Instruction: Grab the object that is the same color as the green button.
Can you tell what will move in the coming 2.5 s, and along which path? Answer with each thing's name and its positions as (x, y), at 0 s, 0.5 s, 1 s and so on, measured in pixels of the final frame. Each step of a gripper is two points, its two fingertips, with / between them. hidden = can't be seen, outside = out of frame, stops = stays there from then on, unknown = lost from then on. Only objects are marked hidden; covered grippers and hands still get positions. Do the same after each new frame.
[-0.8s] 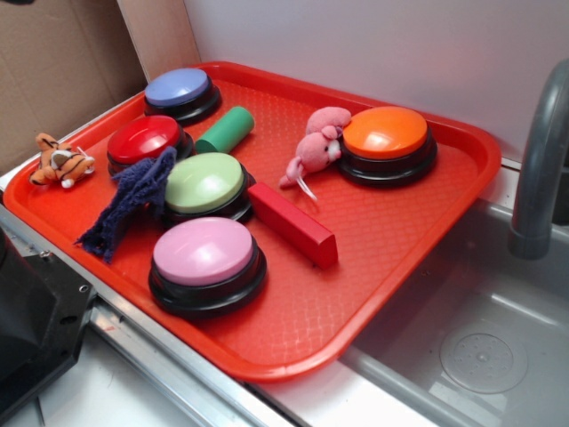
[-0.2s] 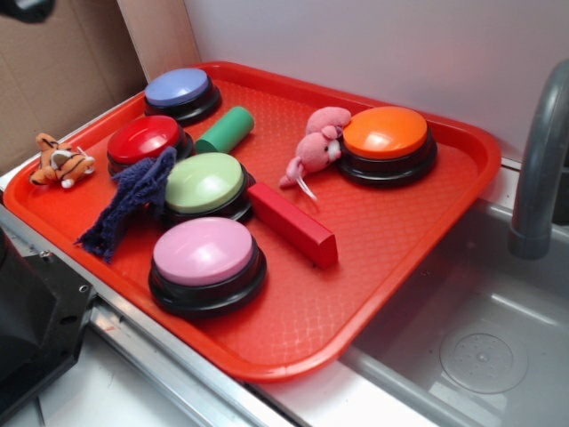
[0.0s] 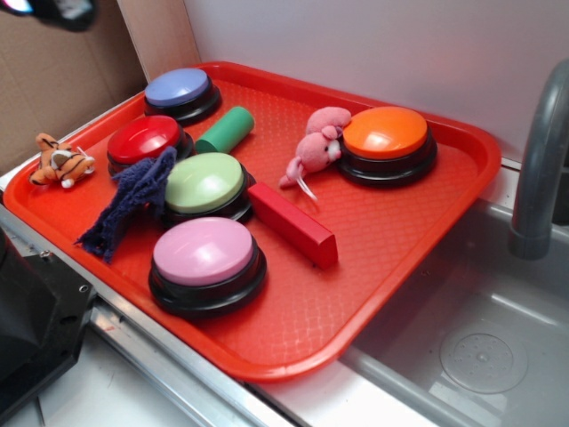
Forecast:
green cylinder: (225, 133) (225, 133) (225, 133) (220, 115) (216, 97) (212, 79)
robot's right gripper: (45, 20)/(92, 30) (144, 59)/(201, 63) (193, 97)/(249, 102) (215, 129)/(267, 136) (228, 135)/(267, 144) (220, 92)/(258, 102)

